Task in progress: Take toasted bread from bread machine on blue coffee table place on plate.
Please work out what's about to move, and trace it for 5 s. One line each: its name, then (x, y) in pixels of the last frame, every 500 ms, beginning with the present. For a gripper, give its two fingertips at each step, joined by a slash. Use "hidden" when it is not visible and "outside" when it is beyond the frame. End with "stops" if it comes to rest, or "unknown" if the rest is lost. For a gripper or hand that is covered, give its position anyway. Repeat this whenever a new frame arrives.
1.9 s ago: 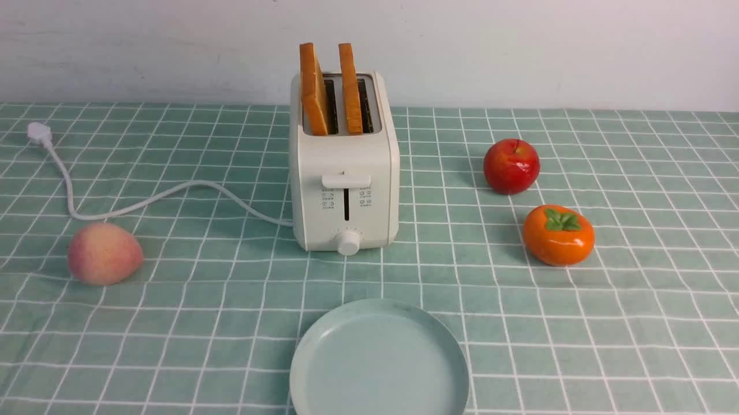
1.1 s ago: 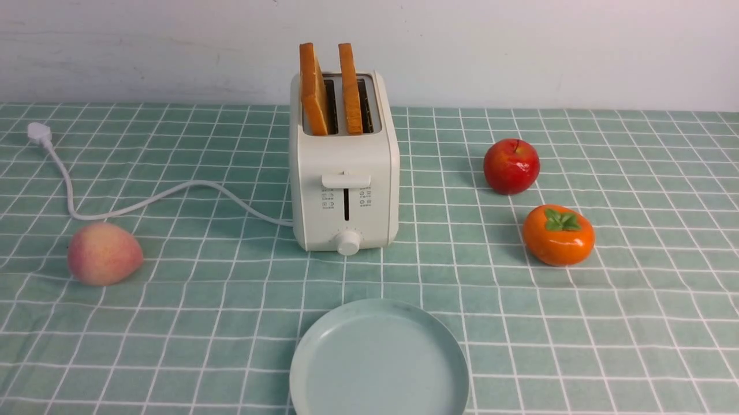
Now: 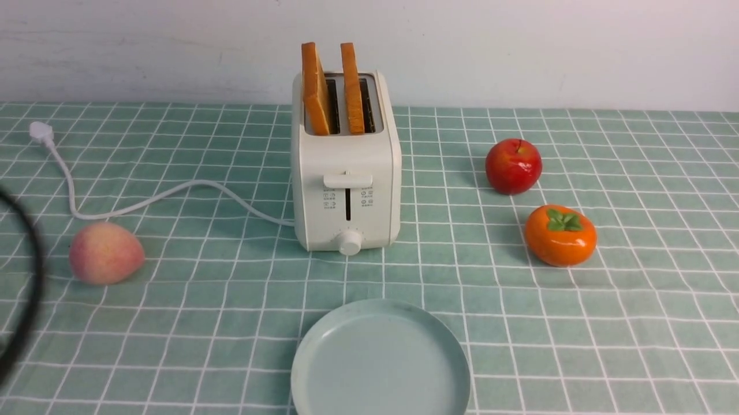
toasted bread slice: (315, 98) (315, 98) (315, 98) (310, 85) (295, 54) (327, 165) (359, 276) (380, 369) stops
robot's left gripper: outside (227, 223)/(227, 223) (294, 55)/(311, 51) (300, 96)/(327, 92) outside (304, 229)/(314, 227) (380, 356)/(390, 355) (308, 315)/(332, 318) (150, 279)/(150, 279) outside outside
robot's right gripper: outside (716, 401)/(718, 401) (712, 388)/(714, 388) (702, 384)/(705, 384) (702, 390)/(705, 390) (704, 407)/(708, 406) (709, 414)/(713, 414) (702, 336)/(707, 336) (618, 203)/(623, 204) (432, 110)/(454, 111) (336, 76)/(377, 80)

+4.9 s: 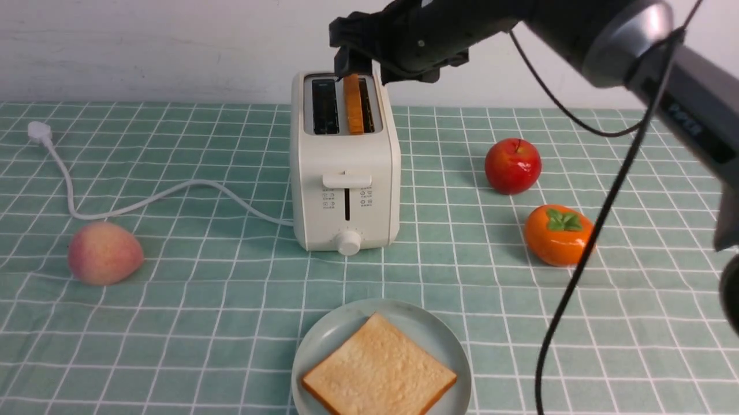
toasted bread slice: (351, 97) (364, 90) (406, 124) (408, 221) (375, 339) (392, 342) (405, 346) stops
robot's right gripper: (341, 69)/(382, 73) (367, 96)/(376, 96) outside (402, 262)/(412, 260) (384, 327)/(394, 326) (401, 333)/(435, 325) (457, 236)/(498, 228) outside outside outside outside

